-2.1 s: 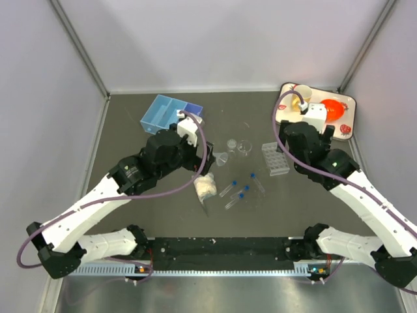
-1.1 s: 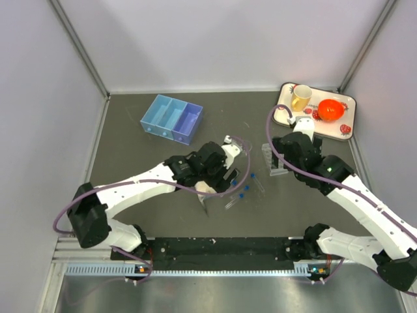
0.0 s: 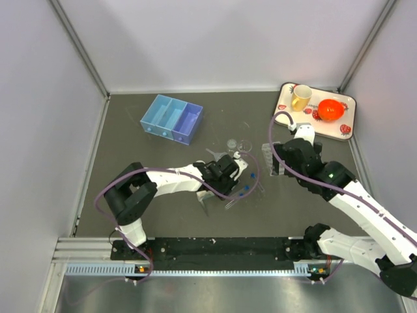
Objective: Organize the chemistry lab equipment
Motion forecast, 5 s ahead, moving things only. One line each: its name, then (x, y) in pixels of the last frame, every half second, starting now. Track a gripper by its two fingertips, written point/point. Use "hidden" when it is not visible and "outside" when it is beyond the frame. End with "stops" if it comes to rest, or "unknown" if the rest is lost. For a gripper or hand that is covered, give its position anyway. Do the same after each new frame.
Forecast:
blue-capped test tube: hidden hidden (236, 176) (241, 185) (242, 192) (242, 192) (242, 192) (248, 182) (266, 152) hidden (284, 134)
robot's left gripper: (219, 188)/(226, 195) (223, 191)/(224, 192) (229, 180)/(230, 182) (233, 191)/(234, 193) (236, 196)/(237, 198) (238, 196)/(238, 199) (238, 197)/(238, 199) (236, 193)/(237, 207) (207, 163)/(224, 179) (185, 169)/(205, 182) (185, 172)/(204, 186)
robot's right gripper: (277, 162)/(304, 162) (277, 165)/(304, 164) (262, 166)/(287, 162) (254, 187)/(266, 174) (246, 195)/(251, 183) (244, 193)/(247, 187) (243, 190)/(244, 188) (243, 187)/(244, 186) (264, 149)/(266, 148) (278, 136)/(280, 136) (284, 131)/(286, 132)

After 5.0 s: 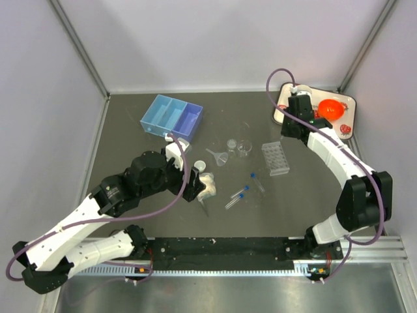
blue-capped test tube: (284, 134) hidden hidden hidden hidden hidden hidden hidden (280, 144) stops
robot's left gripper: (185, 172)/(204, 185) (185, 172)/(204, 186) (185, 171)/(204, 186) (185, 171)/(204, 186) (185, 172)/(204, 186) (185, 172)/(204, 186) (186, 172)/(205, 187) (198, 189)/(215, 201) (214, 195)/(229, 206) (222, 197)/(234, 207) (225, 202)/(231, 207)
robot's right gripper: (284, 131)/(287, 131) (282, 137)/(284, 137) (283, 138)/(285, 138) (282, 139)/(284, 139) (281, 141)/(283, 141) (279, 143)/(284, 143) (277, 143)/(290, 145) (270, 144)/(286, 143) (271, 166)/(287, 163) (272, 169)/(287, 166) (271, 170)/(286, 167)

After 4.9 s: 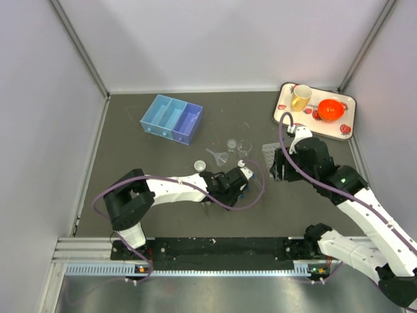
blue-capped test tube: (234, 202) hidden hidden (243, 205) (240, 207) (236, 208) (234, 206) (233, 200) (260, 163) hidden hidden
robot's left gripper: (225, 200)/(231, 205) (229, 204)/(233, 208) (231, 210)/(231, 210) (235, 210)/(235, 211) (232, 212)/(232, 212) (233, 212)/(233, 212) (231, 208)/(231, 209) (231, 198)/(230, 214) (215, 187)/(225, 204) (206, 182)/(219, 198) (205, 182)/(218, 199)
robot's right gripper: (271, 169)/(286, 167) (271, 171)/(286, 169) (273, 173)/(288, 170) (274, 176)/(287, 169) (255, 190)/(259, 181) (237, 199)/(239, 190) (234, 198)/(236, 194) (233, 195)/(234, 194) (254, 158)/(255, 158) (295, 148)/(296, 148) (289, 146)/(290, 147)

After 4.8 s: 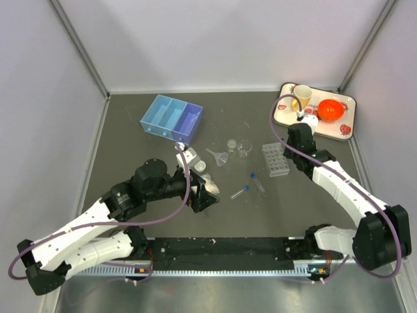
robot's right gripper: (291, 148)/(292, 148) (287, 146)/(288, 146) (285, 144)/(286, 144) (284, 144)/(285, 144) (281, 142)/(287, 144) (281, 142)/(289, 144) (283, 141)/(291, 142) (280, 150)/(288, 150) (280, 147)/(286, 148) (282, 148)/(285, 148) (280, 140)/(282, 141)

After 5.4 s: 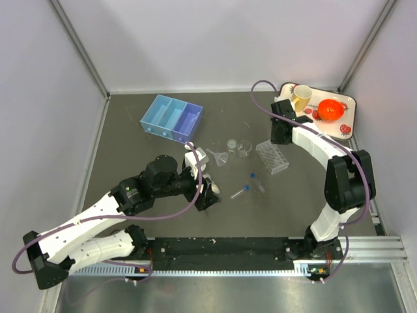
blue-capped test tube: (239, 192) (239, 192) (239, 192) (239, 192) (239, 192) (239, 192) (239, 192) hidden (237, 191) (238, 205) (238, 208)
robot's left gripper: (206, 181)/(220, 198) (207, 181)/(220, 198) (207, 182)/(220, 199) (207, 181)/(221, 197) (216, 188)/(230, 200) (231, 187)/(242, 195) (233, 188)/(239, 193) (236, 192)/(236, 192) (232, 193)/(233, 193) (236, 209)/(236, 209) (237, 208)/(237, 208)
robot's right gripper: (277, 142)/(279, 142) (275, 142)/(277, 142) (273, 146)/(279, 146) (275, 140)/(284, 140) (275, 155)/(286, 154) (278, 163)/(289, 162) (279, 164)/(290, 163) (278, 168)/(289, 167) (274, 174)/(283, 172) (255, 188)/(259, 182) (248, 198)/(250, 191)

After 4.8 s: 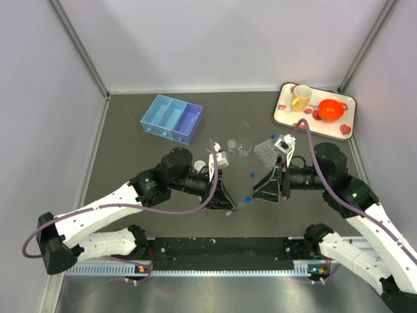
blue-capped test tube: (238, 207) (239, 208) (239, 200) hidden (285, 151) hidden hidden hidden hidden hidden hidden
robot's left gripper: (237, 208)/(237, 208) (238, 208)/(238, 209) (236, 199)/(238, 216) (216, 185)/(228, 202) (205, 183)/(220, 199) stops
robot's right gripper: (250, 194)/(253, 188) (243, 202)/(244, 196) (242, 196)/(242, 196) (263, 163)/(263, 163) (290, 152)/(291, 153) (285, 143)/(286, 143) (281, 142)/(281, 142) (278, 141)/(278, 142) stops

